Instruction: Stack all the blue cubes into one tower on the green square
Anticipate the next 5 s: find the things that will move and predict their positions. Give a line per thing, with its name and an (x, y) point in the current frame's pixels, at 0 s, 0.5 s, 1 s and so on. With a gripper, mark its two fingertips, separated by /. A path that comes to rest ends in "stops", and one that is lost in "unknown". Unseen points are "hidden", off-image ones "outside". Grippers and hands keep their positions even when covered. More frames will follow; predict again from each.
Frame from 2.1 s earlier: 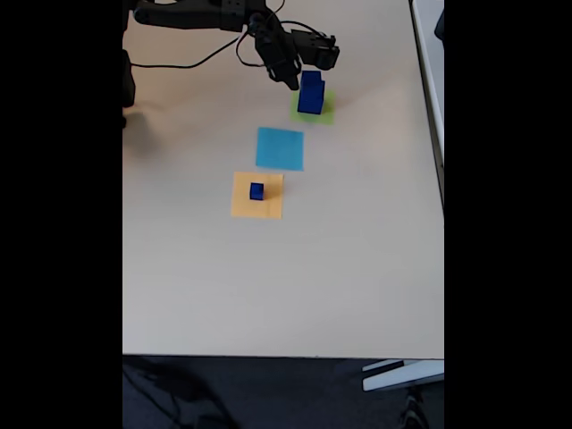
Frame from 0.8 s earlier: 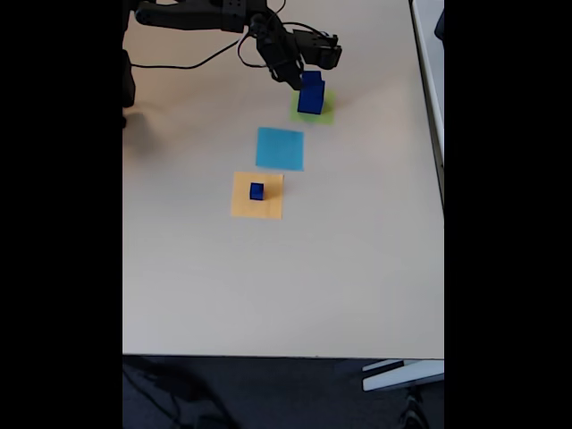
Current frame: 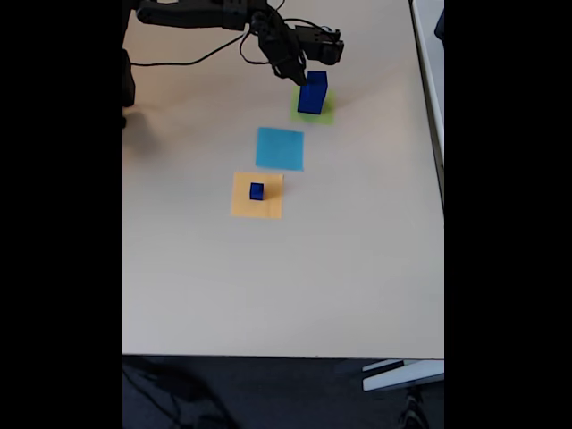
gripper: (307, 82)/(307, 83) (299, 90)/(299, 90) (298, 91)/(298, 91) (297, 109)/(297, 109) (313, 99)/(313, 99) (318, 99)/(318, 99) (327, 98)/(327, 98) (328, 94)/(328, 94) (328, 90)/(328, 90) (321, 97)/(321, 97) (320, 100)/(320, 100)

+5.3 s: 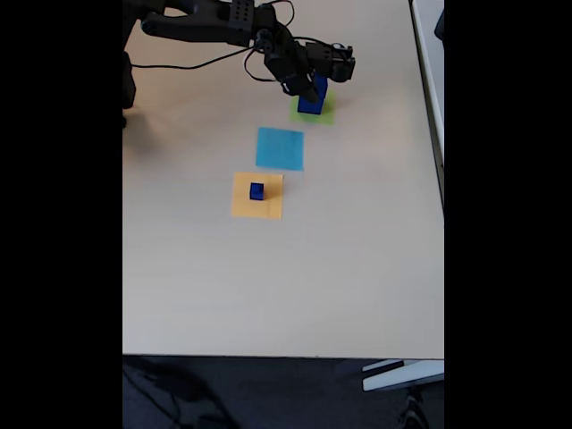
gripper: (320, 99)/(320, 99) (320, 94)/(320, 94) (320, 94)/(320, 94) (319, 90)/(319, 90) (320, 93)/(320, 93) (322, 95)/(322, 95) (360, 38)/(360, 38) (345, 24)/(345, 24) (327, 42)/(327, 42) (327, 49)/(327, 49) (326, 51)/(326, 51)

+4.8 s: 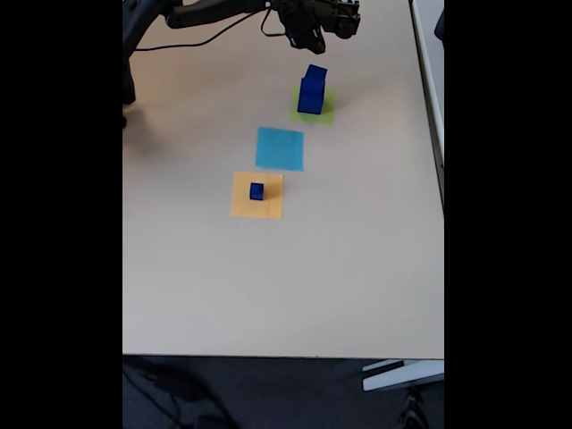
gripper: (326, 51)/(326, 51) (324, 52)/(324, 52) (324, 57)/(324, 57) (322, 59)/(322, 59) (319, 61)/(319, 61) (318, 66)/(318, 66) (328, 60)/(328, 60) (345, 50)/(345, 50) (352, 61)/(352, 61) (361, 59)/(361, 59) (352, 69)/(352, 69)

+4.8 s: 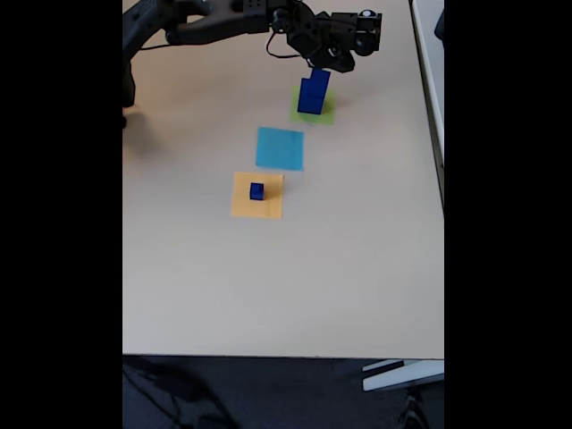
gripper: (356, 67)/(356, 67) (349, 71)/(349, 71) (347, 72)/(347, 72) (345, 73)/(345, 73) (340, 74)/(340, 74) (339, 75)/(339, 75) (337, 76)/(337, 76) (336, 76)/(336, 76) stops

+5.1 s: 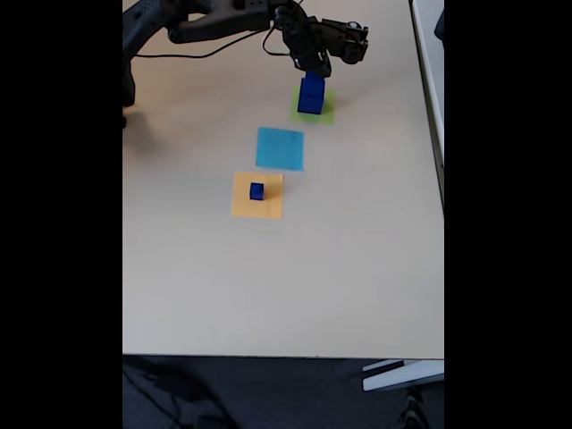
gripper: (332, 74)/(332, 74) (333, 77)/(333, 77) (354, 86)/(354, 86) (328, 113)/(330, 120) (292, 126)/(293, 130) (280, 140)/(280, 143) (272, 152)/(272, 155) (260, 163)/(260, 165) (256, 169)/(257, 174) (254, 175)/(254, 184) (258, 180)/(258, 190)

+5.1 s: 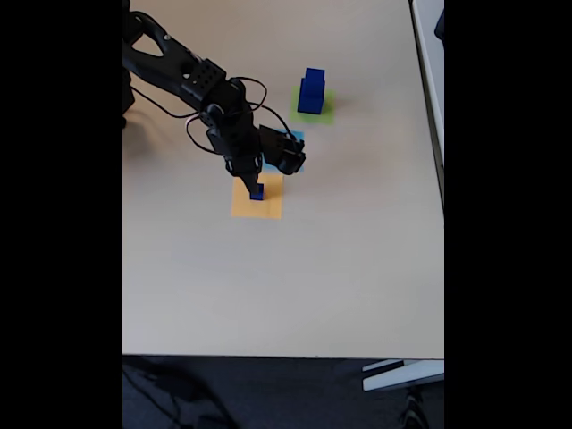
tiny blue cube: (256, 188) (256, 188) (256, 187) (256, 185) (270, 169) (284, 153) (282, 148) (276, 147) stops
gripper: (258, 180)/(258, 190) (259, 182)/(259, 191) (259, 182)/(259, 184) (260, 179)/(260, 181) (274, 153)/(274, 155) (288, 148)/(288, 150) (284, 147)/(284, 149) (280, 143)/(280, 145) (279, 143)/(278, 147) (281, 141)/(281, 151) (286, 134)/(286, 147)

